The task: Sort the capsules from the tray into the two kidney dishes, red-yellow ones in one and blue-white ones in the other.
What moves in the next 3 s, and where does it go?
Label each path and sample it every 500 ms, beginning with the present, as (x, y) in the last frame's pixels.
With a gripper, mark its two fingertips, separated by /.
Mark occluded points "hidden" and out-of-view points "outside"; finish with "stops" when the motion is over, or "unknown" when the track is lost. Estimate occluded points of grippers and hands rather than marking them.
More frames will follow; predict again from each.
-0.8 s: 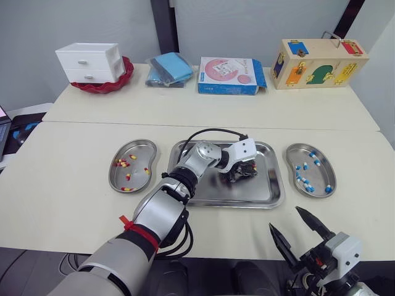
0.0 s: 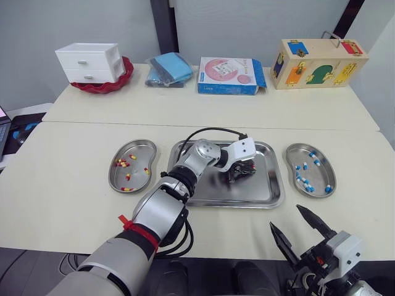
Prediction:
red-yellow capsule: (254, 167) (235, 159) (187, 156) (136, 161) (132, 159) (126, 162) (126, 162)
left gripper: (256, 170)/(254, 165) (237, 162)/(235, 157) (189, 159)/(186, 155) (140, 163)/(136, 160) (139, 162)/(132, 156) (143, 168)/(121, 152) (143, 168)/(122, 152)
right gripper: (270, 221)/(296, 205) (269, 226)/(291, 202) (268, 235)/(281, 203) (268, 237)/(274, 202) stops

